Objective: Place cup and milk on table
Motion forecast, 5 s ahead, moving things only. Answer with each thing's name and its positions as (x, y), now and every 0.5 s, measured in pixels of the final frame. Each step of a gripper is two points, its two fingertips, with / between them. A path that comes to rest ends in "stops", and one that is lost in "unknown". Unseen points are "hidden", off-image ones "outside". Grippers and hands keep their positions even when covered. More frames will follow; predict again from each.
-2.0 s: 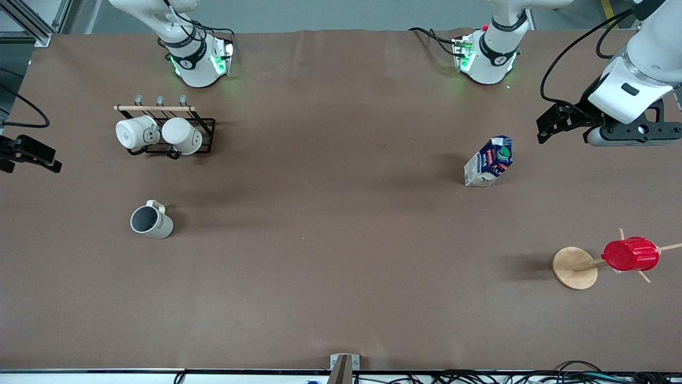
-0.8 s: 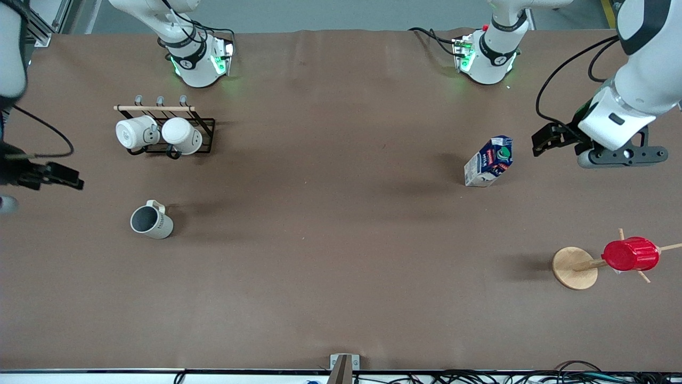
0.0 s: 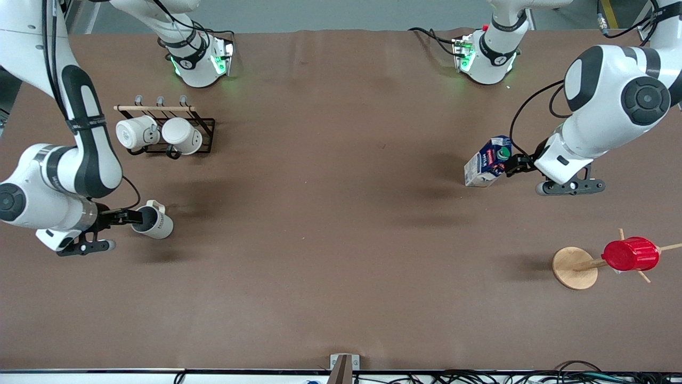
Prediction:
grey mug: (151, 220) (153, 220) (173, 217) (222, 207) (272, 197) (302, 191) (318, 188) (327, 186) stops
blue and white milk carton: (488, 162) (488, 162) (488, 162) (488, 162) (488, 162) (489, 164) (490, 166) (480, 177) (457, 198) hidden hidden
robot's left gripper: (510, 172)/(542, 171) (500, 167)/(532, 165) (488, 164)/(519, 162) (486, 158)/(515, 157) (488, 157)/(518, 155) (488, 153)/(516, 152) (496, 153)/(506, 152) (502, 163)/(512, 163) (459, 186)/(464, 187) (403, 178)/(407, 178) (381, 169)/(385, 170)
robot's right gripper: (109, 224)/(139, 220) (130, 224)/(148, 221) (141, 226)/(142, 226) (168, 227)/(169, 227) (248, 206)/(249, 207) (303, 185)/(304, 186) (315, 183)/(317, 183) (312, 180)/(324, 182) (263, 191)/(293, 197) (139, 195)/(175, 202) (38, 178)/(81, 180)

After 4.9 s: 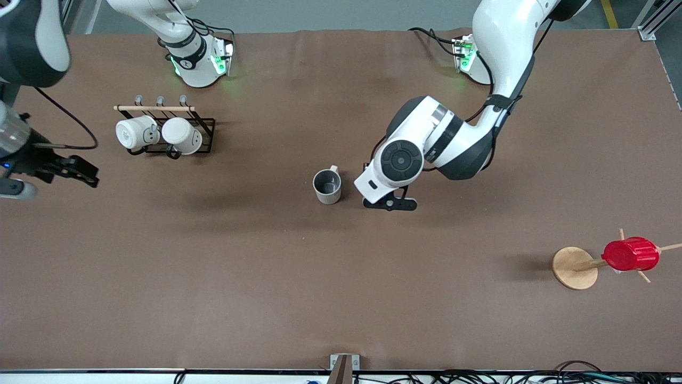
robot's left gripper: (385, 171)/(389, 171) (369, 165)/(373, 165) (363, 171)/(368, 172) (356, 174)/(372, 175) (350, 175)/(382, 175) (404, 173)/(441, 170) (482, 165)/(523, 164) (508, 161)/(549, 158) (542, 150)/(586, 148) (548, 131)/(591, 132) (545, 150)/(588, 150)
robot's right gripper: (52, 179)/(94, 183) (12, 161)/(57, 162) (2, 149)/(47, 151) stops

